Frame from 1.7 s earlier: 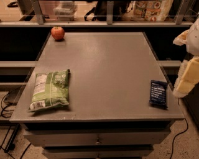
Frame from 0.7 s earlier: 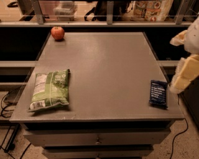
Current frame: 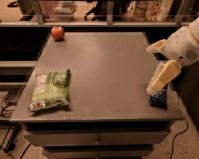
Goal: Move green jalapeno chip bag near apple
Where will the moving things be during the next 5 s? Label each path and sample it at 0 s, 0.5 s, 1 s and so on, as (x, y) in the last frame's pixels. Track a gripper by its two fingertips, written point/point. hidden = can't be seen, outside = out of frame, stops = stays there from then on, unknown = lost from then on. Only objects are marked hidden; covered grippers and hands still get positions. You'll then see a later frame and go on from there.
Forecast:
green jalapeno chip bag: (50, 90) (50, 90) (50, 90) (50, 90) (50, 90) (50, 90) (50, 90) (50, 90) (49, 91) (45, 93) (49, 88)
robot gripper: (150, 92)/(147, 50) (141, 95)/(138, 52) (132, 99)/(129, 55) (111, 102)/(112, 59) (90, 105)/(96, 63) (80, 105)/(89, 64) (68, 107)/(79, 67) (57, 108)/(68, 70) (48, 109)/(61, 75) (47, 103)/(56, 83) (52, 96)/(60, 80)

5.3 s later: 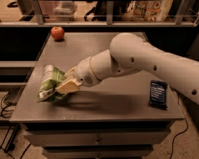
green jalapeno chip bag: (53, 84) (60, 75) (63, 68) (66, 63) (71, 57) (75, 50) (77, 45) (76, 43) (74, 40) (72, 37) (73, 37)
robot gripper: (57, 89)/(63, 78) (63, 80)/(69, 68) (67, 73)/(73, 61) (69, 68)/(76, 57) (74, 61)/(80, 52) (78, 54)/(84, 46) (79, 49)/(86, 41) (77, 46)/(84, 39) (75, 43)/(81, 37) (73, 39)/(79, 34) (71, 39)/(78, 32)

